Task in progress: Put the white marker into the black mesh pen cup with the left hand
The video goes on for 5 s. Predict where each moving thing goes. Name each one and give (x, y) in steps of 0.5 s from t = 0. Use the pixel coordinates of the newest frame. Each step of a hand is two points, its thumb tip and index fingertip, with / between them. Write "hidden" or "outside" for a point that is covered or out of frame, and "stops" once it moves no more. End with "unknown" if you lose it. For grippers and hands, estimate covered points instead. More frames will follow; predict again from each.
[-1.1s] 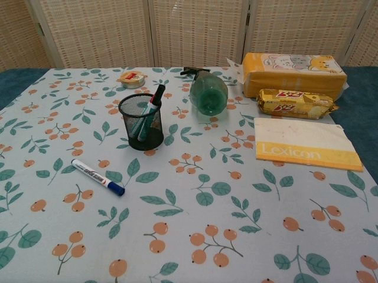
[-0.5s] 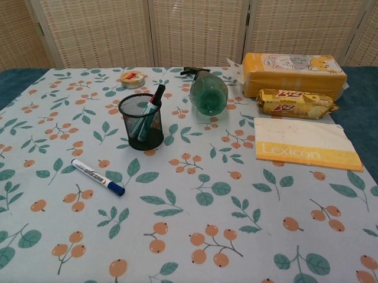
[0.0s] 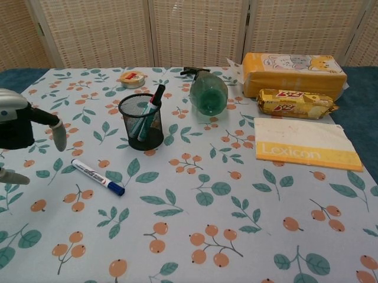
white marker with blue cap: (98, 177) (98, 177) (98, 177) (98, 177) (98, 177) (99, 176) (97, 177) (92, 155) (104, 102) (143, 48) (158, 55)
left robot hand: (29, 181)/(61, 150) (63, 184)/(89, 169) (89, 178)/(109, 173) (96, 177)/(114, 171) (100, 180)/(117, 173) (103, 183)/(117, 177) (100, 185)/(110, 179) (93, 162)/(102, 155) (109, 104)/(114, 96) (151, 40)/(149, 29) (165, 46)/(162, 38)

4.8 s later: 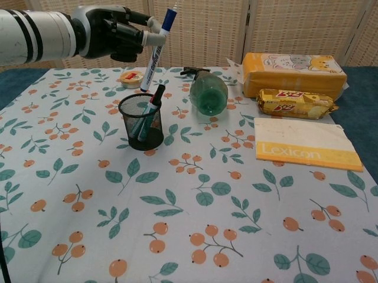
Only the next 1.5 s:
white marker with blue cap: (158, 50) (159, 63) (144, 91) (143, 107)
left robot hand: (165, 41)/(162, 32) (164, 54)/(162, 47) (146, 83)/(148, 72) (82, 104)/(105, 60)

